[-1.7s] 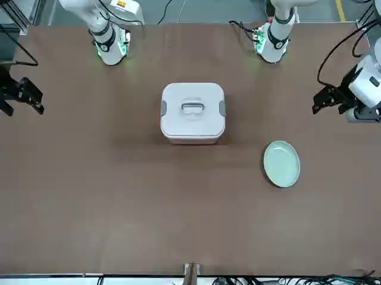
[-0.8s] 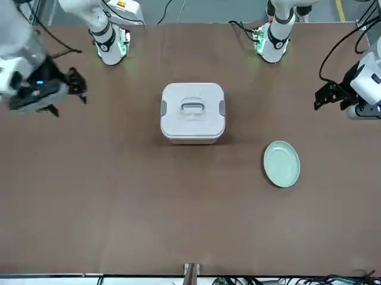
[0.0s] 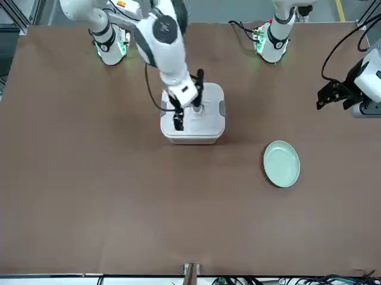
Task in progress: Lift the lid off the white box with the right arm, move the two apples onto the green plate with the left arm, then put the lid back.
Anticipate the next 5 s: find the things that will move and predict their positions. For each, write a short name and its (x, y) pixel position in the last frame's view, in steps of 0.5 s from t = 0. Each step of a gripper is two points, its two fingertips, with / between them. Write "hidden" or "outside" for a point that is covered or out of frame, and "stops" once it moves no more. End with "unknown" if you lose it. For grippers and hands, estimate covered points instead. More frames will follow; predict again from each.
white lid with grey handle: (193, 110) (193, 110) (193, 110) (193, 110) (193, 110) (193, 110) (193, 110) (176, 120) (156, 133) (141, 137) (131, 136)
left gripper: (196, 109)/(181, 121) (197, 103)/(188, 116) (196, 102)/(191, 114) (195, 103)/(190, 114) (195, 103)/(190, 114) (194, 104)/(190, 112) (194, 105)/(190, 111) (178, 114)/(173, 119) (157, 125)/(153, 130) (140, 129)/(136, 135) (125, 129)/(122, 135)
right gripper: (317, 109)/(345, 109) (320, 110)/(347, 110) (322, 110)/(350, 110) (324, 108)/(352, 107) (325, 98)/(353, 97) (326, 94)/(354, 93) (326, 91)/(354, 89) (327, 89)/(355, 87) (328, 87)/(357, 85) (323, 84)/(352, 83) (314, 81)/(342, 80)

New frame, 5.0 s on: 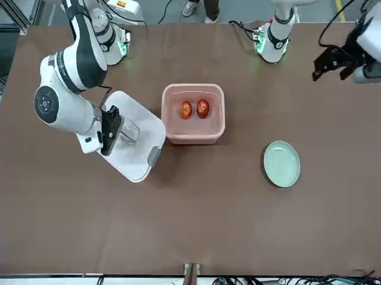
right gripper: (314, 81)/(342, 80) (264, 80)/(291, 82) (214, 80)/(239, 84) (187, 87)/(210, 87) (179, 97)/(198, 97) (178, 108)/(195, 107) (178, 110)/(194, 109) stops

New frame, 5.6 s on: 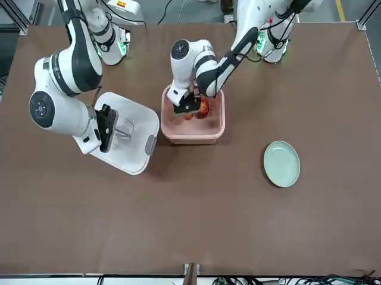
yellow-red apple: (188, 111) hidden hidden hidden hidden (289, 174) stops
right gripper: (182, 112)/(195, 111) (194, 112)/(208, 110) (239, 138)/(254, 138) (255, 150)/(269, 152) (270, 162)/(284, 166) (278, 168)/(293, 174) (259, 153)/(277, 157) (241, 137)/(261, 139) (219, 122)/(240, 123) (198, 112)/(217, 111) (194, 113)/(211, 112)

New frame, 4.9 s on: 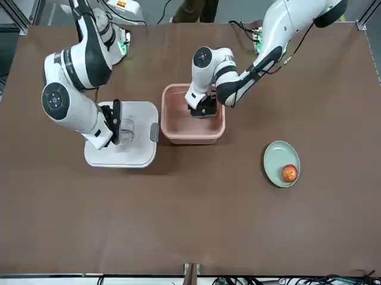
white lid with grey handle: (121, 134) (122, 134) (122, 134) (123, 134) (123, 133) (124, 133) (124, 133) (124, 133) (138, 127) (155, 119) (171, 112)
dark red apple: hidden hidden hidden (203, 109) (203, 110) (204, 111) hidden hidden hidden hidden (280, 159)
left gripper: (123, 129)/(121, 135) (123, 129)/(122, 135) (124, 128)/(122, 134) (125, 128)/(123, 134) (126, 128)/(124, 134) (126, 128)/(125, 134) (127, 128)/(125, 134) (127, 128)/(125, 134) (140, 122)/(138, 128) (157, 115)/(154, 121) (173, 108)/(170, 114)
right gripper: (194, 113)/(211, 112) (195, 112)/(211, 111) (195, 111)/(211, 111) (196, 110)/(210, 110) (197, 112)/(211, 111) (202, 113)/(216, 112) (214, 114)/(228, 113) (226, 115)/(240, 114) (243, 129)/(258, 131) (262, 147)/(276, 152) (273, 157)/(287, 163)

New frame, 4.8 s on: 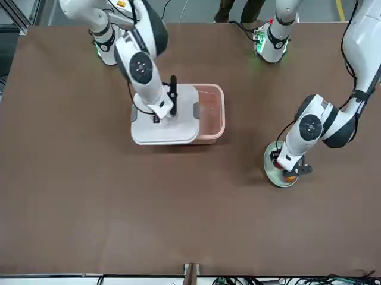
white lid with grey handle: (166, 115) (180, 107) (187, 107) (192, 109) stops
left gripper: (167, 111)/(164, 117) (182, 104)/(179, 110) (189, 103)/(186, 109) (194, 105)/(191, 110) (195, 102)/(192, 108) (195, 103)/(191, 109) (197, 103)/(189, 112) (197, 105)/(187, 118) (196, 109)/(184, 124) (183, 122)/(167, 138) (157, 131)/(140, 153)
right gripper: (273, 158)/(288, 164) (272, 157)/(287, 163) (271, 157)/(288, 163) (280, 167)/(299, 175) (281, 163)/(301, 173) (284, 153)/(308, 165) (297, 144)/(323, 152) (313, 116)/(339, 121) (319, 98)/(346, 102) (321, 96)/(350, 100) (326, 105)/(356, 109)

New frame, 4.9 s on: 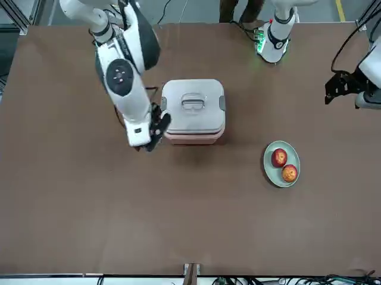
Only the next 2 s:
left gripper: (163, 129)/(147, 150) (135, 140)/(114, 162) (82, 145)/(54, 156) (37, 121)/(9, 128) (37, 129)/(10, 138)
right gripper: (326, 104)/(357, 108) (326, 109)/(355, 112) (338, 118)/(367, 117) (338, 119)/(367, 118) (332, 121)/(361, 121)

